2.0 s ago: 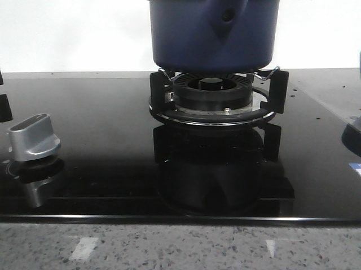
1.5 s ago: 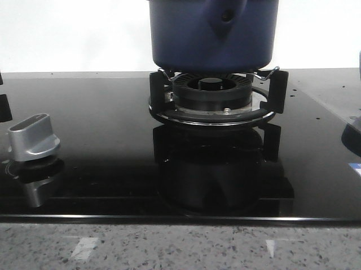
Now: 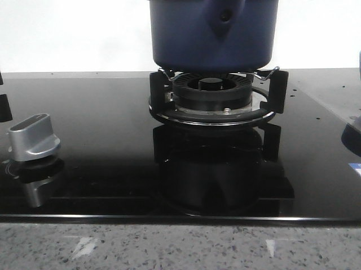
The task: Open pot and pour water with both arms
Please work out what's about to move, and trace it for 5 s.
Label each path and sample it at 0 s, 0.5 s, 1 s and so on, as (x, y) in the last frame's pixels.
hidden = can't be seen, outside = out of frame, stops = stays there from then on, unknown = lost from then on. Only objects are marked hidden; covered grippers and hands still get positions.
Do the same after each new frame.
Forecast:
blue bowl: (360, 67) (360, 67) (360, 67) (359, 67) (356, 62) (347, 17) hidden hidden hidden hidden hidden

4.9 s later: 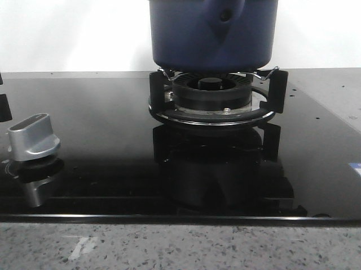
blue bowl: hidden hidden hidden hidden hidden hidden hidden (355, 7) (358, 42) (357, 71) (357, 72)

